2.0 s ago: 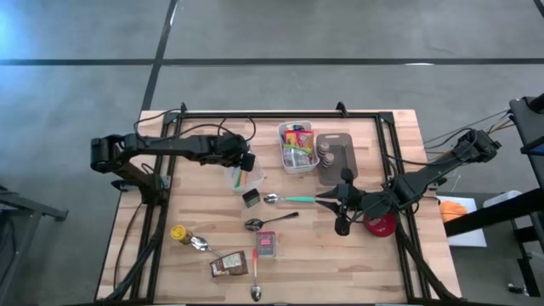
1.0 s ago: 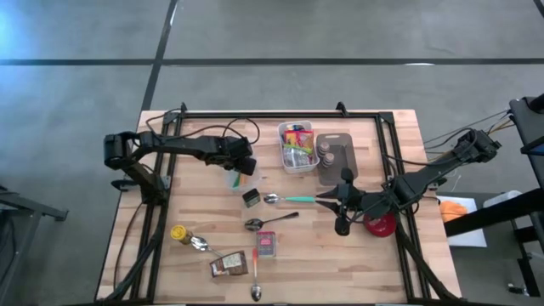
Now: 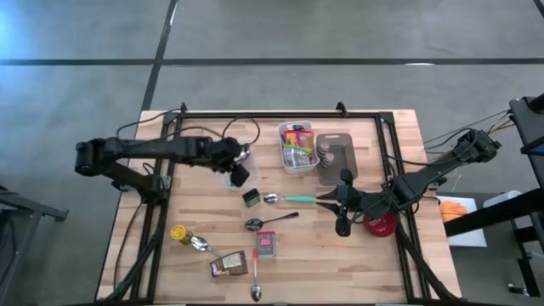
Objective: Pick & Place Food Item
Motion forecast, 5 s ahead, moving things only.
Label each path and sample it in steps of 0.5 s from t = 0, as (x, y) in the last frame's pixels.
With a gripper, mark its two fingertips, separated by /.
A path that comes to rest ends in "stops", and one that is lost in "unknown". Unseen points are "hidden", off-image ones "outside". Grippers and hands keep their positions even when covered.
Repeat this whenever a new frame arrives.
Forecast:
silver metal spoon: (212, 252) (212, 252) (212, 252) (212, 252) (212, 252) (212, 252) (213, 252) (214, 253) (221, 244) (228, 235) (235, 226)
robot's left gripper: (236, 164)/(244, 172) (226, 218)/(225, 231) (216, 236)/(215, 244) (213, 246)/(209, 256) (217, 241)/(212, 253) (215, 247)/(212, 252) (217, 247)/(216, 247) (215, 235)/(215, 235) (222, 214)/(222, 214) (235, 215)/(235, 215) (237, 221)/(237, 221)

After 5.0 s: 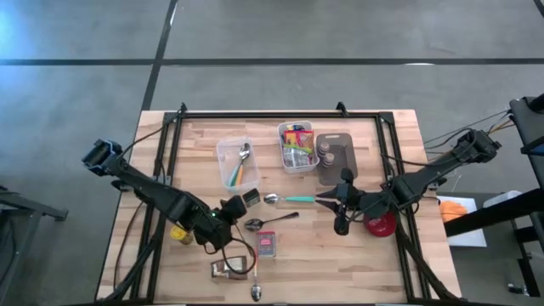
silver metal spoon: (235, 226) (235, 217) (233, 205) (228, 190) (225, 173) (228, 159) (230, 160) (234, 163) (235, 165) stops
robot's left gripper: (237, 221)/(237, 221) (234, 210)/(234, 210) (233, 198)/(233, 198) (227, 181)/(227, 181) (221, 170)/(221, 170) (226, 152)/(226, 152) (229, 153)/(229, 153) (236, 153)/(236, 153) (237, 158)/(237, 158) (241, 159)/(241, 159) (238, 163)/(238, 163)

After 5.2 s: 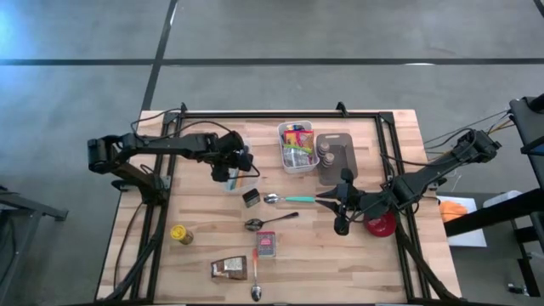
robot's left gripper: (239, 163)/(239, 163) (239, 164)/(239, 164) (237, 168)/(237, 168) (238, 170)/(238, 170) (239, 172)/(239, 172) (242, 174)/(242, 174) (242, 175)/(237, 175) (245, 172)/(235, 173) (249, 178)/(240, 184) (252, 191)/(249, 201) (256, 193)/(254, 204)

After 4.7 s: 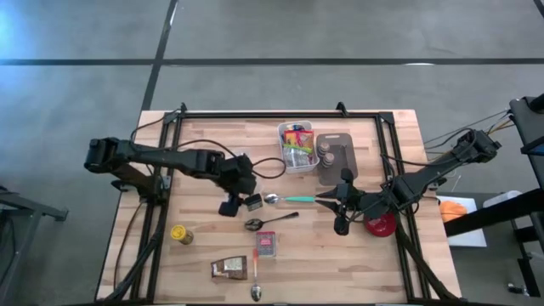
silver metal spoon: (239, 178) (239, 178) (239, 177) (240, 174) (240, 173) (240, 169) stops
robot's left gripper: (252, 194)/(249, 204) (255, 195)/(257, 204) (257, 195)/(259, 204) (255, 207)/(256, 218) (238, 211)/(239, 221) (235, 195)/(237, 205) (241, 201)/(243, 212) (243, 198)/(246, 208) (250, 194)/(254, 211) stops

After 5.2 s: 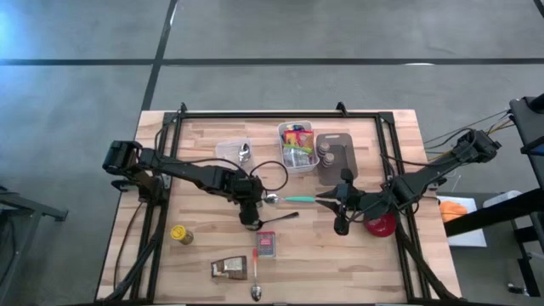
dark green tin: (254, 202) (255, 206) (257, 209) (259, 212) stops
robot's left gripper: (252, 196)/(255, 205) (252, 203)/(254, 209) (252, 207)/(253, 213) (256, 205)/(257, 212) (258, 207)/(258, 213) (257, 209)/(257, 215) (259, 207)/(259, 214) (261, 211)/(261, 218) (260, 209)/(259, 224) (257, 210)/(254, 231) (261, 206)/(259, 227)
robot's right gripper: (315, 201)/(316, 197) (315, 201)/(316, 197) (315, 201)/(316, 197) (313, 200)/(314, 196) (307, 203)/(308, 199) (280, 214)/(280, 207) (263, 219)/(263, 206) (259, 220)/(259, 212) (259, 223)/(258, 217) (259, 221)/(259, 214) (258, 218)/(257, 212)

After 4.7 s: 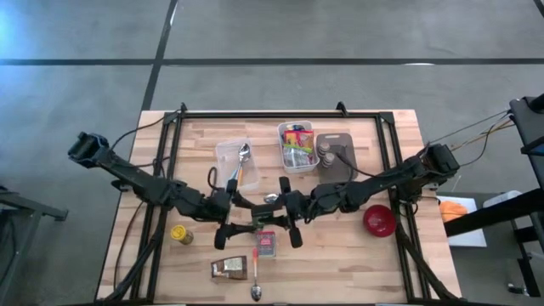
robot's left gripper: (259, 209)/(256, 230) (263, 206)/(262, 226) (263, 213)/(263, 222) (254, 226)/(253, 234) (253, 228)/(251, 236) (254, 226)/(252, 234) (253, 225)/(252, 233) (252, 216)/(249, 237) (241, 213)/(238, 235) stops
robot's right gripper: (258, 220)/(257, 213) (258, 219)/(257, 212) (258, 221)/(257, 213) (266, 230)/(264, 214) (267, 222)/(267, 207) (260, 232)/(259, 217) (259, 226)/(258, 219) (266, 215)/(266, 208) (307, 171)/(310, 166) (338, 163)/(341, 158) (331, 172)/(333, 167)

